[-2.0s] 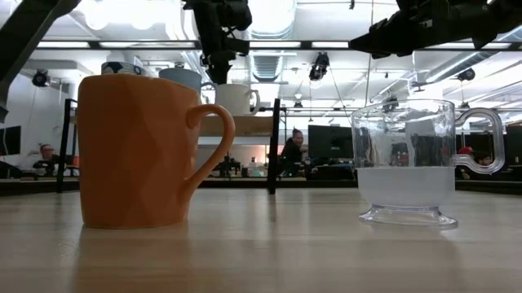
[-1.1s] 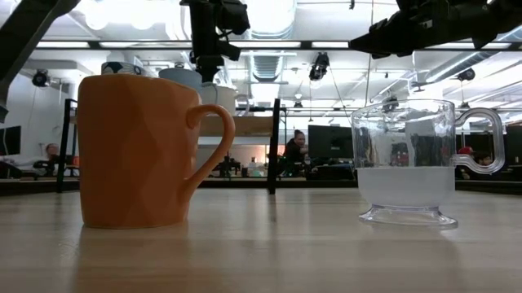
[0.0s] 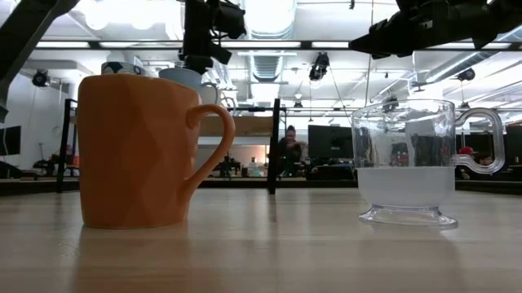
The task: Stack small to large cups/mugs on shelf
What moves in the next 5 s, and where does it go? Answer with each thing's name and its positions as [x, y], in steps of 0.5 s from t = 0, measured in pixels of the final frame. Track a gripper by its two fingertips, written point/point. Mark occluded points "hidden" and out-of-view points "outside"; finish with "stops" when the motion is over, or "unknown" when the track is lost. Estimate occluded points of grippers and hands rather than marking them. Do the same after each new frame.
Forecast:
robot's left gripper: [193, 96]/[193, 96] [192, 95]/[192, 95] [192, 95]/[192, 95] [192, 94]/[192, 94] [202, 86]/[202, 86] [205, 89]/[205, 89] [203, 91]/[203, 91] [199, 97]/[199, 97] [191, 98]/[191, 98] stops

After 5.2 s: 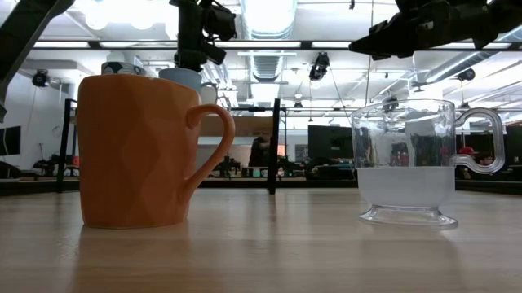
robot's left gripper: [190, 97]/[190, 97] [191, 86]/[191, 86] [195, 75]/[195, 75] [194, 82]/[194, 82] [206, 28]/[206, 28] outside outside outside outside outside outside
robot's right gripper: [349, 48]/[348, 48] [349, 48]/[348, 48] [349, 47]/[348, 48] [349, 46]/[348, 47] [348, 34]/[347, 34] [336, 29]/[335, 30] [287, 34]/[287, 35] [242, 50]/[243, 50] [219, 77]/[219, 77] [216, 93]/[216, 93] [216, 93]/[216, 93]

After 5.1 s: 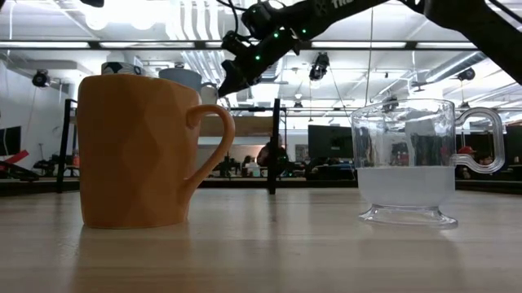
orange faceted mug: [144, 151] [144, 151] [144, 151] [144, 151] [144, 151] [144, 151] [144, 151] [147, 151] [147, 143] [147, 133] [211, 58]
robot's right gripper: [216, 94]/[216, 94] [213, 92]/[214, 92] [220, 67]/[220, 67] [254, 10]/[254, 10] outside outside [153, 38]/[149, 64] [138, 96]/[136, 115] [136, 100]/[135, 106] [153, 76]/[153, 76] [216, 22]/[216, 23]

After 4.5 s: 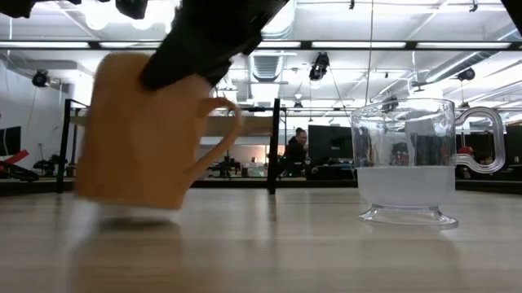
orange faceted mug: [147, 133] [211, 58] [228, 68] [239, 76] [244, 78] [246, 82] [247, 85] [245, 86] [245, 89] stops
robot's right gripper: [153, 76]/[153, 76] [216, 22]/[216, 23] [229, 40]/[229, 41] [239, 53]/[239, 53] [242, 59]/[242, 59] [244, 65]/[244, 65] [244, 66]/[244, 66] [242, 68]/[242, 68] [243, 71]/[243, 71] [242, 73]/[241, 74] [238, 71]/[237, 73]

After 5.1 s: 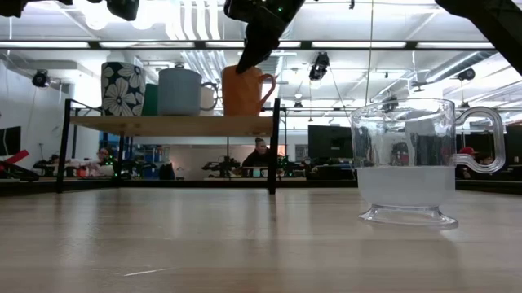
robot's left gripper: outside outside outside outside outside [194, 17]/[194, 17] [188, 30]/[188, 30] [184, 41]/[183, 39] [184, 56]/[181, 55] [183, 62]/[181, 61] [184, 71]/[182, 71]
robot's right gripper: [238, 71]/[237, 73] [235, 34]/[234, 37] outside [266, 14]/[263, 16] [276, 24]/[274, 24] [285, 41]/[283, 42] [280, 42]/[278, 44] [280, 41]/[278, 44] [281, 46]/[279, 48] stops

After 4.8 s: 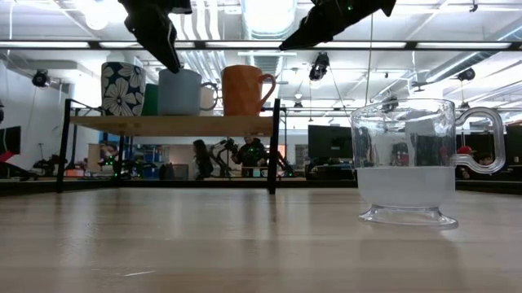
orange faceted mug: [244, 91] [244, 91] [244, 91] [244, 91] [244, 91] [245, 91] [243, 91] [233, 90] [222, 90] [216, 90] [216, 90]
blue-grey mug: [182, 93] [183, 86] [185, 80] [186, 73] [183, 50] [181, 27] [179, 8] [179, 6] stops
robot's left gripper: [183, 70]/[181, 70] [183, 72]/[181, 72] [182, 73]/[181, 74] [188, 55]/[188, 55] [179, 18]/[179, 18] outside outside outside stops
robot's right gripper: [281, 46]/[279, 48] [281, 46]/[279, 48] [282, 48]/[280, 50] [280, 43]/[279, 47] [255, 56]/[254, 60] [245, 70]/[243, 73] [242, 68]/[242, 68] [223, 64]/[223, 64] [217, 69]/[217, 69] [215, 66]/[215, 67] [235, 23]/[235, 28]

